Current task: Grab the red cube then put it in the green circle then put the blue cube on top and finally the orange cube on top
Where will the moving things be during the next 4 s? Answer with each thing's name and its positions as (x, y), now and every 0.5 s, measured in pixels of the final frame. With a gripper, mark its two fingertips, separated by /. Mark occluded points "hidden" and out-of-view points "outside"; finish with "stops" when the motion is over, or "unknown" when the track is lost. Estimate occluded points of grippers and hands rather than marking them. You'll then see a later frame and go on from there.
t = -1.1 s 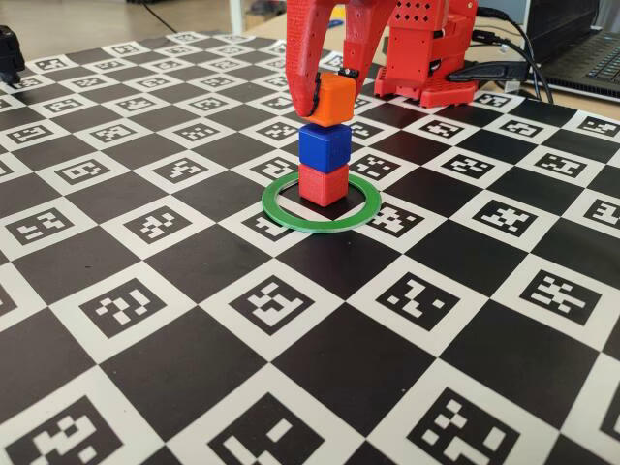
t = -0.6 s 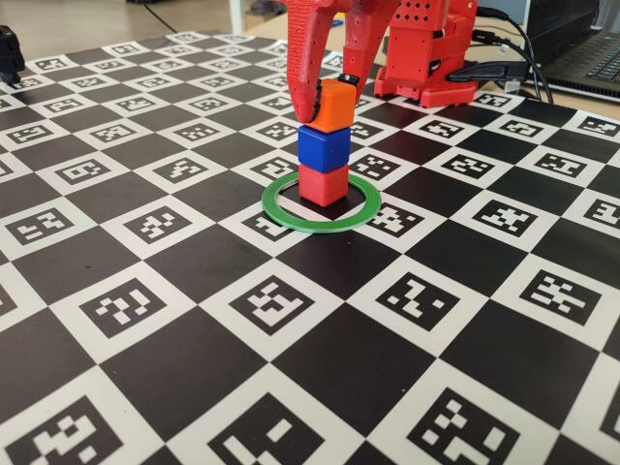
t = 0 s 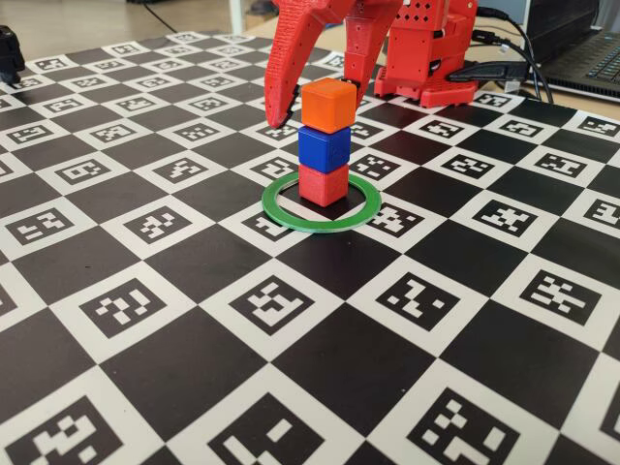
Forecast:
red robot gripper: (276, 127)/(351, 108) (280, 112)/(355, 101) (299, 14)/(355, 29) outside (280, 18)/(284, 21) (314, 57)/(317, 60) (324, 75)/(328, 77) (334, 92)/(339, 94) (344, 109)/(350, 111)

